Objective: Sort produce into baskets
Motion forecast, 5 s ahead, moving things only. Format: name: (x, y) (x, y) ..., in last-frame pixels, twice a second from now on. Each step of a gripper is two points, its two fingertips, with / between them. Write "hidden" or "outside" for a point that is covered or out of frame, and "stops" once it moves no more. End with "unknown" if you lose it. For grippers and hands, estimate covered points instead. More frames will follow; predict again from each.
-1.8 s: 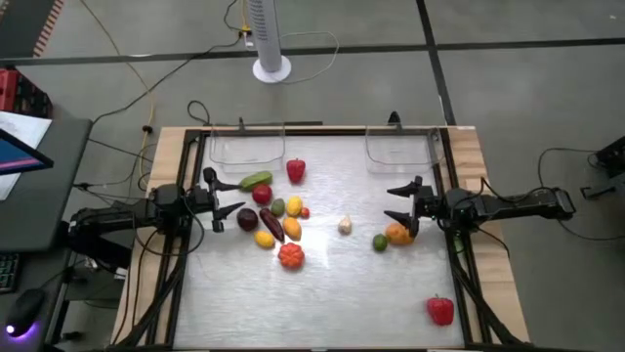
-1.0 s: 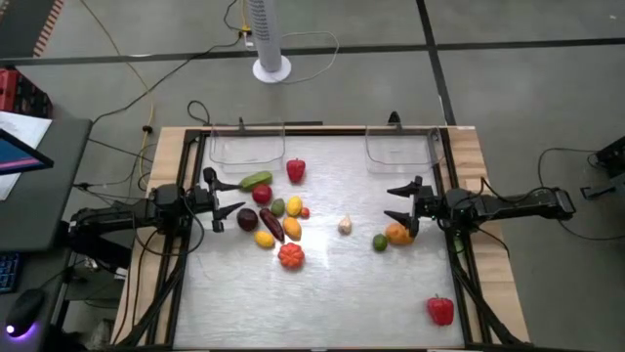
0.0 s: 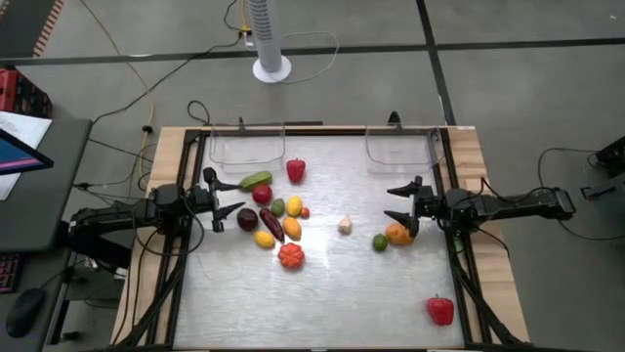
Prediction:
robot's left gripper: (243, 189)/(245, 203) (243, 189)/(245, 203) (241, 184)/(243, 194) (244, 193)/(244, 205) (250, 210)/(246, 222) (253, 212)/(251, 229) (252, 215)/(245, 236) (252, 213)/(241, 231) (246, 209)/(237, 223) (258, 170)/(256, 188) (241, 128)/(249, 151)
robot's right gripper: (384, 211)/(387, 192) (384, 211)/(387, 192) (384, 211)/(387, 192) (386, 202)/(390, 182) (390, 192)/(394, 174) (386, 195)/(390, 176) (373, 196)/(379, 175) (344, 207)/(351, 184) (332, 211)/(339, 189) (331, 207)/(339, 186) (331, 212)/(338, 190)

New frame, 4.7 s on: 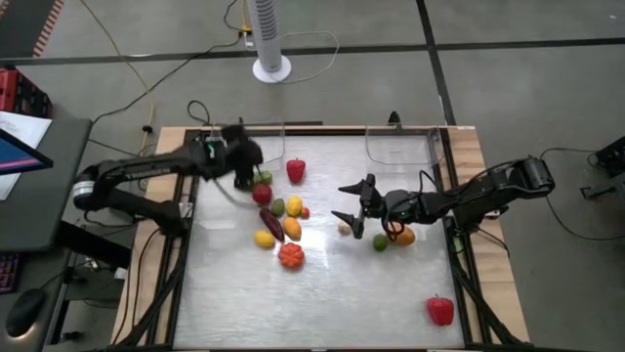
red pomegranate: (262, 194) (262, 194) (262, 194) hidden hidden hidden (247, 142) (245, 148) (245, 155) stops
robot's left gripper: (249, 143)/(252, 161) (246, 139)/(252, 163) (264, 185)/(265, 207) (264, 188)/(261, 208) (263, 191)/(260, 207) (254, 149)/(260, 167) (241, 135)/(250, 151) (234, 135)/(245, 153) (241, 170)/(246, 189) (245, 181)/(246, 202) (249, 176)/(252, 195)

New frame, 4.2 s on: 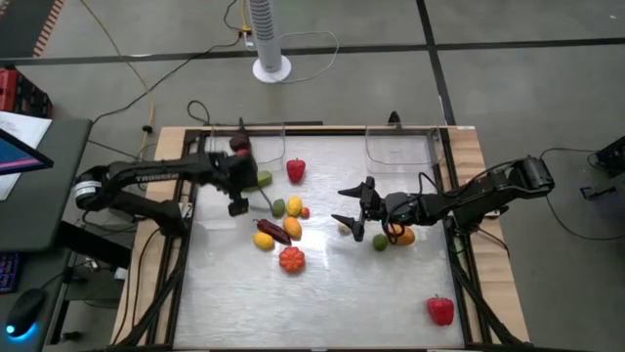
green cucumber: (255, 181) (255, 181) (255, 182) (255, 182) (274, 191) (293, 201) (308, 210) (309, 211) (345, 177) (376, 154) (393, 143)
robot's left gripper: (244, 182)/(246, 202) (249, 180)/(251, 200) (251, 177)/(255, 193) (250, 180)/(253, 194) (264, 181)/(266, 191) (296, 197)/(296, 209) (304, 207)/(302, 219) (306, 204)/(303, 218) (293, 188)/(292, 210) (287, 187)/(288, 209) (283, 191)/(284, 213)
robot's right gripper: (331, 214)/(338, 192) (331, 214)/(338, 192) (331, 213)/(338, 191) (331, 213)/(338, 191) (332, 213)/(339, 191) (321, 217)/(328, 193) (312, 220)/(315, 197) (313, 217)/(314, 204) (337, 183)/(344, 172) (370, 144)/(381, 136) (375, 145)/(390, 137)

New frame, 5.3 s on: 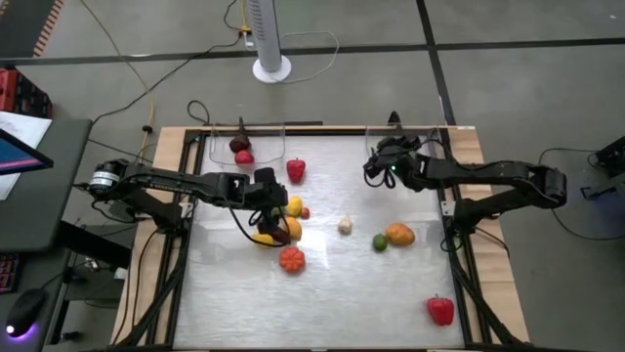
red pomegranate: (244, 158) (244, 158) (244, 158) (244, 158) (244, 158) (244, 158) (245, 158) (246, 158) (247, 157) (256, 150) (261, 140)
yellow lemon: (263, 240) (263, 240) (263, 240) (263, 240) (263, 240) (270, 212) (271, 183) (274, 169) (276, 154) stops
robot's left gripper: (282, 193)/(283, 215) (270, 216)/(267, 238) (268, 231)/(262, 252) (266, 232)/(259, 252) (264, 235)/(261, 245) (267, 207)/(266, 217) (247, 147)/(251, 157) (257, 158)/(260, 178) (277, 190)/(281, 210) (276, 199)/(278, 215) (276, 203)/(277, 210)
robot's right gripper: (370, 149)/(386, 138) (331, 197)/(341, 180) (327, 198)/(337, 181) stops

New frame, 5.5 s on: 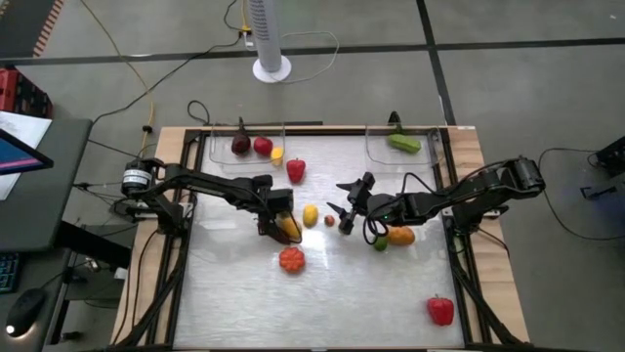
robot's left gripper: (272, 204)/(272, 210) (272, 197)/(271, 213) (292, 199)/(285, 216) (293, 200)/(282, 213) (295, 201)/(281, 211) (293, 203)/(281, 211) (291, 191)/(284, 198) (327, 175)/(324, 186) (342, 151)/(342, 163) (307, 149)/(308, 161) (266, 138)/(271, 148)
robot's right gripper: (327, 203)/(336, 186) (327, 203)/(336, 185) (327, 203)/(336, 185) (327, 203)/(336, 185) (327, 203)/(336, 185) (327, 202)/(336, 185) (328, 203)/(338, 186) (349, 193)/(362, 177) (364, 191)/(378, 176) (362, 193)/(376, 178) (359, 193)/(373, 179)

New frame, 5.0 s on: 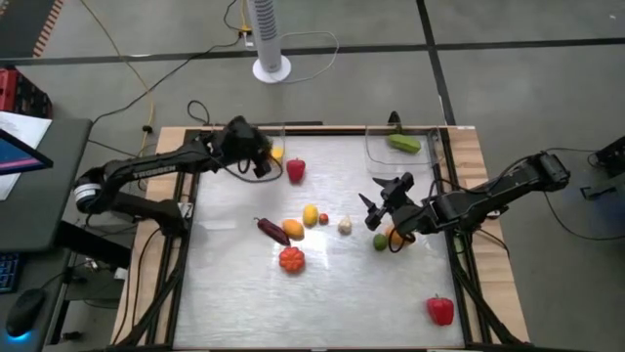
long purple eggplant: (273, 231) (273, 231) (273, 231) (273, 231) (274, 231) (275, 230) (277, 230) (278, 232) (278, 231) (278, 221) (278, 207)
robot's left gripper: (266, 138)/(271, 148) (255, 128)/(266, 144) (275, 204)/(271, 221) (271, 219)/(267, 236) (273, 220)/(271, 237) (277, 222)/(274, 237) (275, 222)/(274, 227) (277, 220)/(276, 230) (277, 220)/(275, 236) (276, 222)/(274, 232) (287, 198)/(286, 209)
robot's right gripper: (359, 193)/(373, 179) (356, 194)/(370, 179) (354, 194)/(368, 179) (352, 195)/(366, 180) (352, 195)/(366, 180) (351, 197)/(364, 181) (350, 198)/(362, 182) (350, 198)/(362, 182) (349, 198)/(362, 182) (349, 198)/(362, 182) (338, 206)/(349, 187)

